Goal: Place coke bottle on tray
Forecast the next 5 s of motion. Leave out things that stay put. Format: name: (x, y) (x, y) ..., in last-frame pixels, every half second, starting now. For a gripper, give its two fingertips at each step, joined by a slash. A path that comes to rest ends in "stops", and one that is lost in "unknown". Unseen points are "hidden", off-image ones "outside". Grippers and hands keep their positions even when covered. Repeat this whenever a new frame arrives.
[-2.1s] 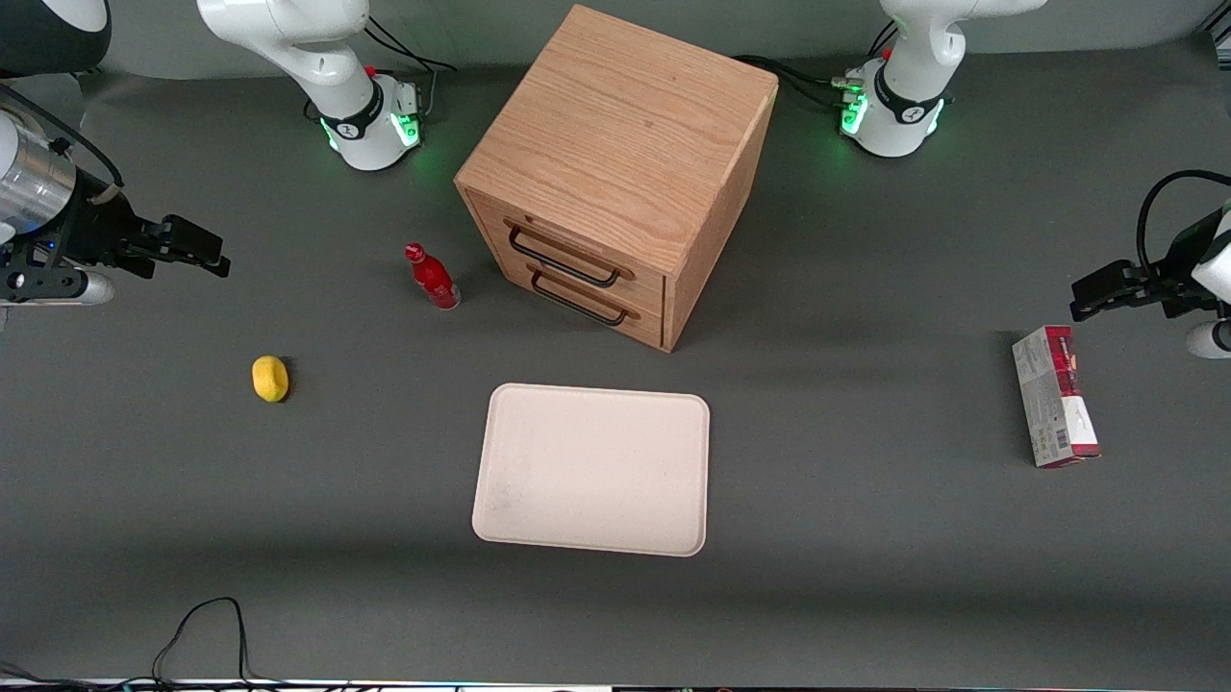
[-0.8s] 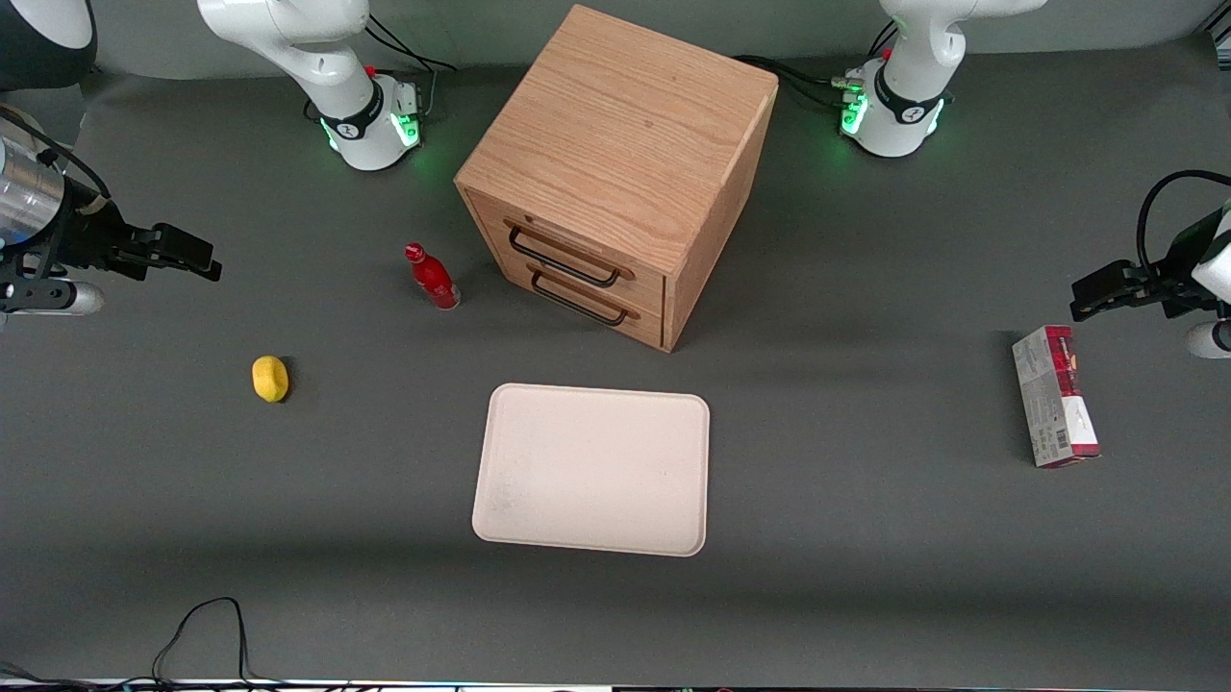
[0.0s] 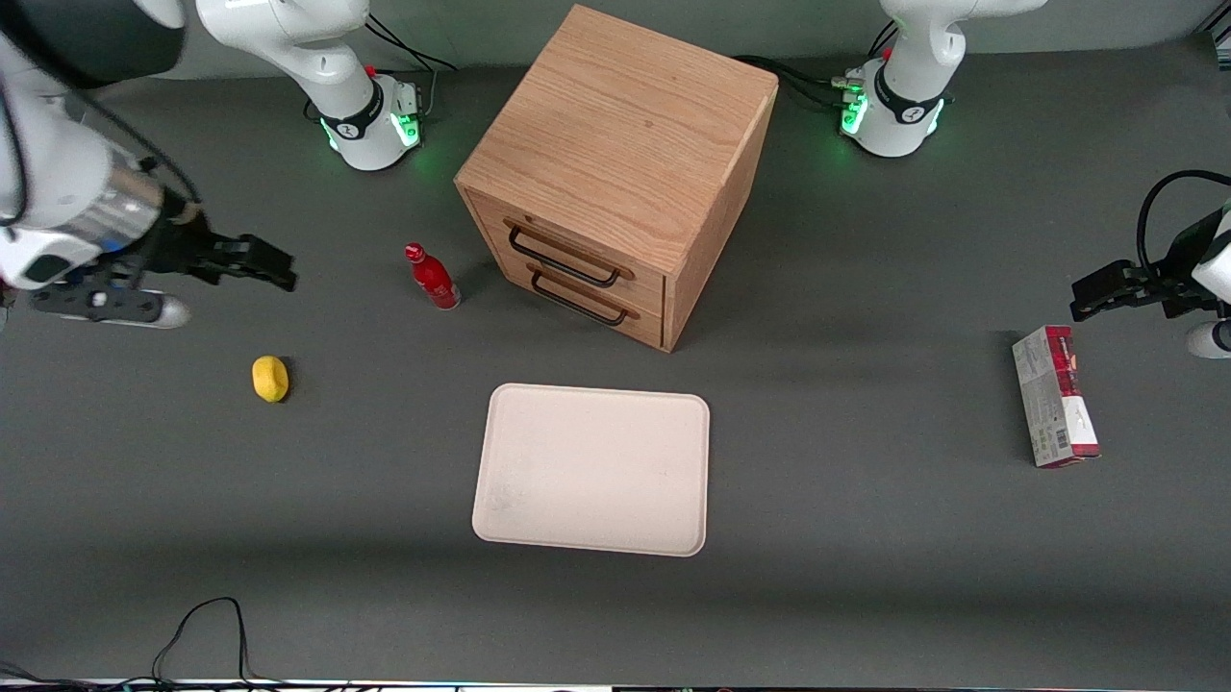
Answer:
red coke bottle: (433, 277) (433, 277) (433, 277) (433, 277) (433, 277) (433, 277) (433, 277) (433, 279) (373, 279) (349, 300) (380, 367)
gripper: (222, 278)/(291, 284) (293, 249)/(363, 256) (329, 235)/(391, 241) (364, 249)/(419, 253) (382, 251)/(435, 253) (387, 251)/(437, 253) (407, 257)/(426, 257) (407, 257)/(425, 258) (342, 251)/(362, 253) (302, 268)/(325, 271) (318, 323)/(342, 326)

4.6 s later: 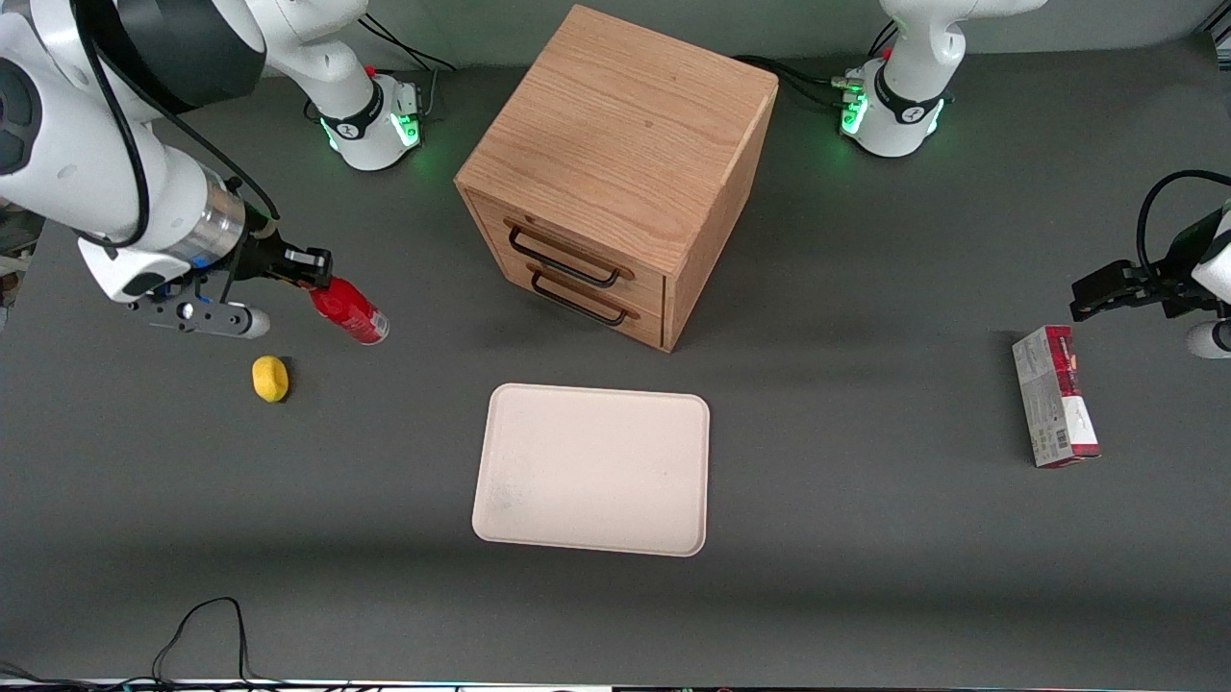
red coke bottle: (346, 308) (391, 386) (435, 464) (464, 495) (485, 496) stops
gripper: (303, 279)/(326, 282) (330, 347)/(354, 351) (404, 449)/(424, 456) (447, 474)/(465, 482) (461, 475)/(479, 483) (456, 471)/(493, 488) (446, 467)/(500, 491) (429, 446)/(486, 468) (348, 380)/(414, 390) (271, 292)/(338, 292) (245, 291)/(310, 291)

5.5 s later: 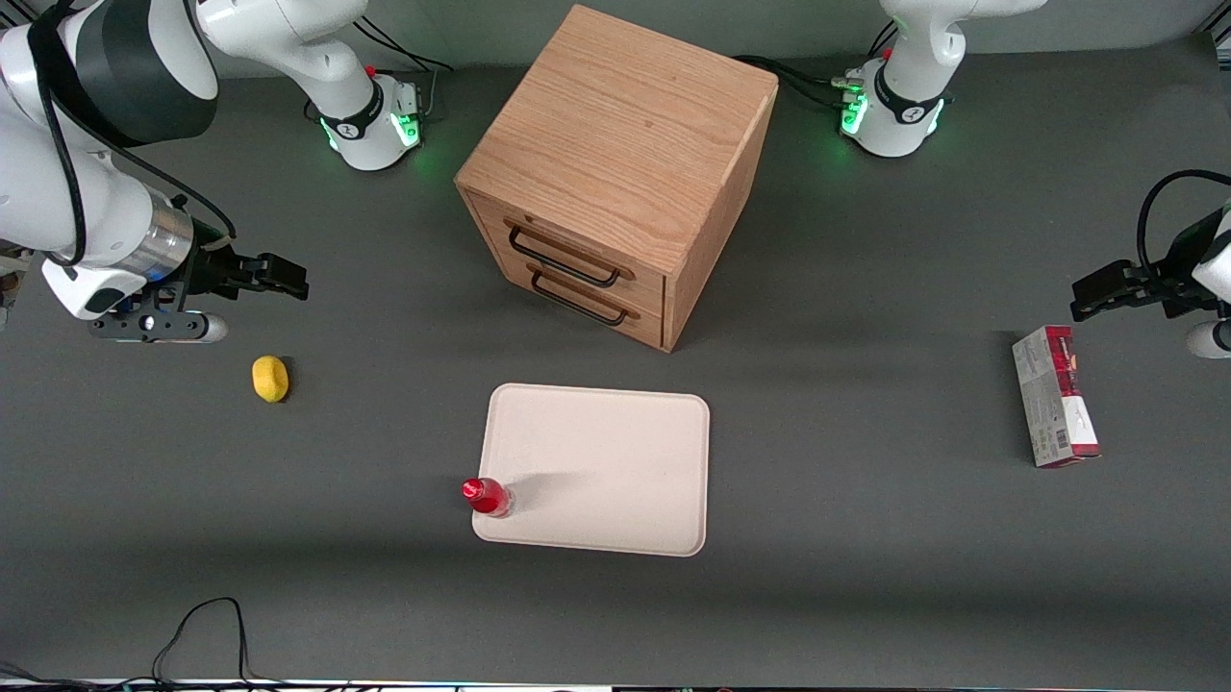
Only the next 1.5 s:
gripper: (239, 292)/(304, 293) (236, 268)/(302, 264) (205, 240)/(271, 235) (189, 248)/(254, 246)

